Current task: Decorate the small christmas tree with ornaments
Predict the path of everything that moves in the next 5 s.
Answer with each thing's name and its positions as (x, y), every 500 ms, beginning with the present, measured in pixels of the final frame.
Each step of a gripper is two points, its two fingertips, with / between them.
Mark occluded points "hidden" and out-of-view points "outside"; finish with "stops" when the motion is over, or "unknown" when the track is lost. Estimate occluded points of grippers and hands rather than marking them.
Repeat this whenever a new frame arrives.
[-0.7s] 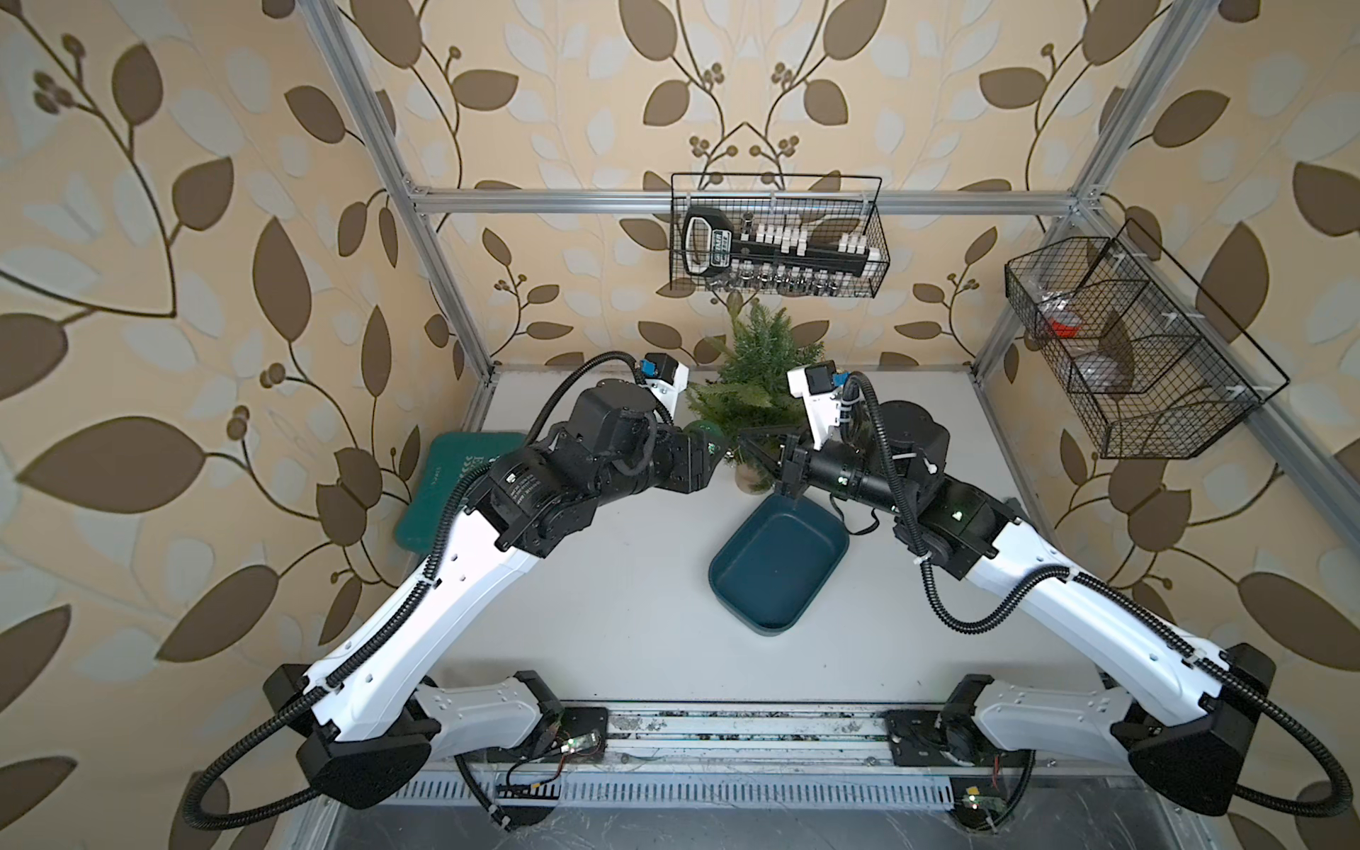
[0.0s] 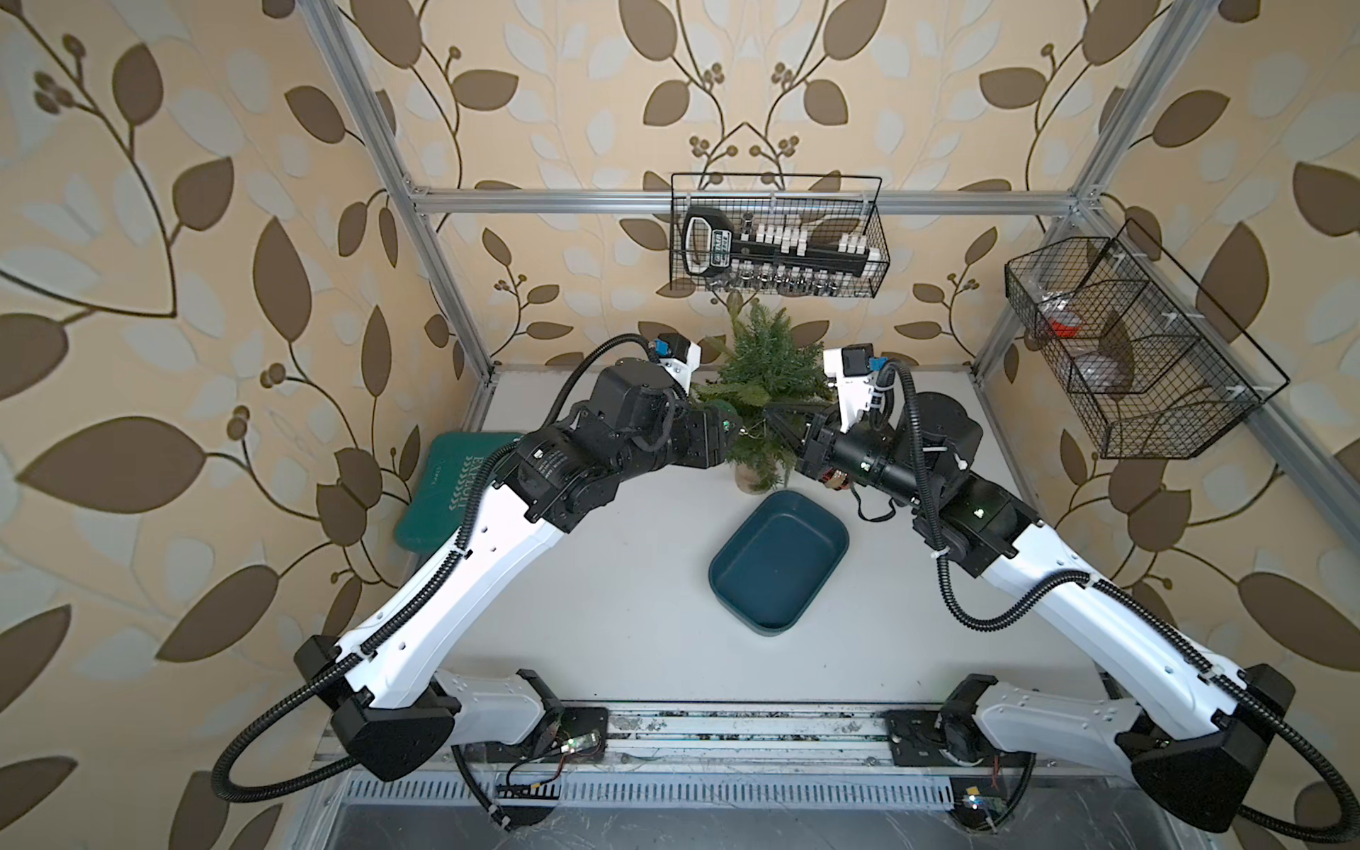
green glitter ball ornament: (720, 416) (722, 403) (722, 394) (722, 388) (718, 394) (713, 410) (728, 431) (769, 445) (765, 443) (749, 440) (747, 441)
robot's left gripper: (704, 421)/(738, 424) (710, 404)/(744, 406) (709, 396)/(744, 397) (707, 388)/(742, 388) (707, 396)/(741, 396) (703, 410)/(736, 410) (693, 412)/(738, 409) (680, 426)/(728, 424) (681, 456)/(735, 458) (681, 488)/(732, 491) (641, 520)/(696, 519)
robot's right gripper: (764, 409)/(765, 409) (773, 398)/(775, 397) (778, 384)/(780, 383) (783, 374)/(785, 374) (783, 380)/(784, 379) (785, 383)/(786, 383) (784, 384)/(785, 384) (812, 405)/(826, 401) (835, 462)/(865, 459) (848, 491)/(890, 492) (866, 496)/(914, 514)

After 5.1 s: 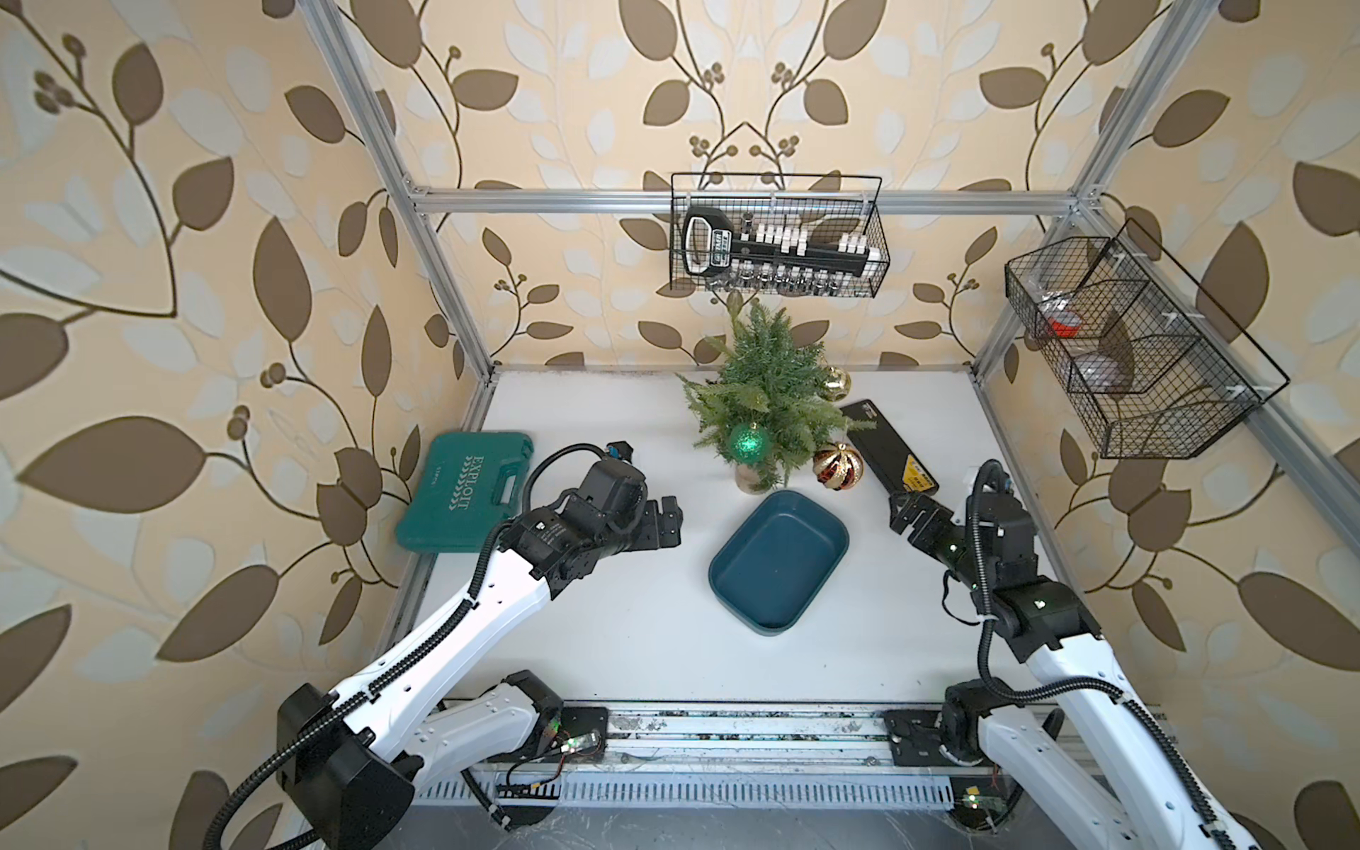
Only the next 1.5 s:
robot's left gripper: (624, 521)/(679, 516) (558, 494)/(613, 480) (519, 515)/(570, 501) (536, 508)/(586, 498)
robot's right gripper: (893, 497)/(938, 525) (937, 472)/(986, 508) (943, 479)/(997, 506) (904, 485)/(958, 499)

